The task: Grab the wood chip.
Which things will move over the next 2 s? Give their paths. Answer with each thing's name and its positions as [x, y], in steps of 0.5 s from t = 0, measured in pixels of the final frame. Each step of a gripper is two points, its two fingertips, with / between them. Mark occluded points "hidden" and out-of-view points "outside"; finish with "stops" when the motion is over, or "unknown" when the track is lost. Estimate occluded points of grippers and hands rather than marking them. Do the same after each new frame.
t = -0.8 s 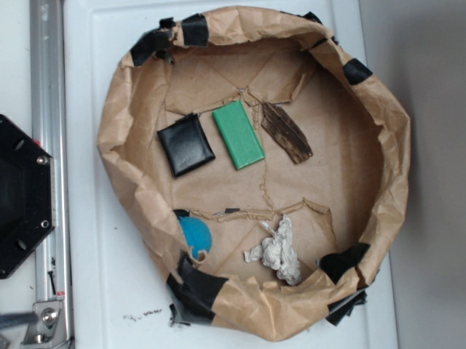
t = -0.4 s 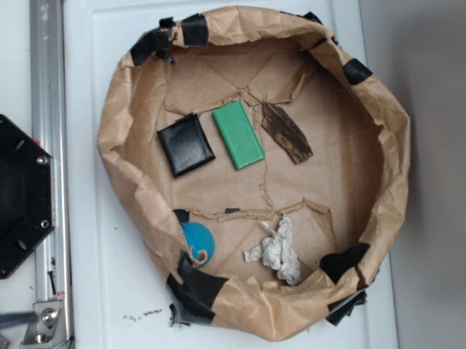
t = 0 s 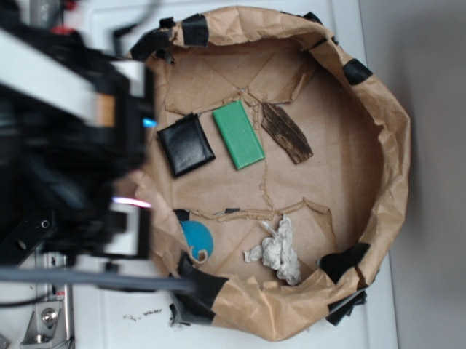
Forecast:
robot's right gripper: [145, 118]/[137, 215] [253, 115]/[240, 190] [292, 97]/[270, 158] [314, 95]/[294, 150] [316, 74]/[308, 106]

